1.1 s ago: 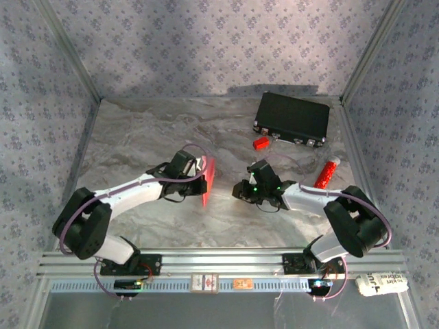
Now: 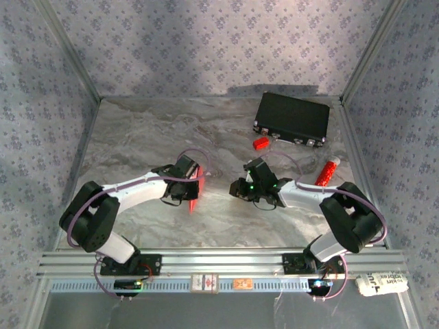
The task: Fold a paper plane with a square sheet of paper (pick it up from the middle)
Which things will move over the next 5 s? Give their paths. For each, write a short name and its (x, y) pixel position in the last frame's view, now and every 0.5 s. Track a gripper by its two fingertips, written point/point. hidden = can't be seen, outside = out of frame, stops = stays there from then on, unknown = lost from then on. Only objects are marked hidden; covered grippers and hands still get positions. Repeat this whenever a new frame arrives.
robot's left gripper: (193, 194)/(194, 194) (193, 196)/(195, 196) (194, 196)/(196, 196) (195, 196)/(199, 196) (196, 196)/(202, 197) (197, 196)/(205, 196) (196, 194)/(206, 194) (191, 179)/(206, 179) (130, 166)/(155, 162) (119, 168)/(143, 165) (123, 163)/(146, 160)
robot's right gripper: (230, 191)/(234, 193) (229, 190)/(233, 192) (229, 190)/(233, 192) (229, 190)/(233, 192) (231, 189)/(235, 190) (237, 188)/(241, 189) (240, 186)/(245, 188) (255, 172)/(269, 175) (293, 161)/(316, 163) (293, 161)/(315, 161) (292, 158)/(316, 159)

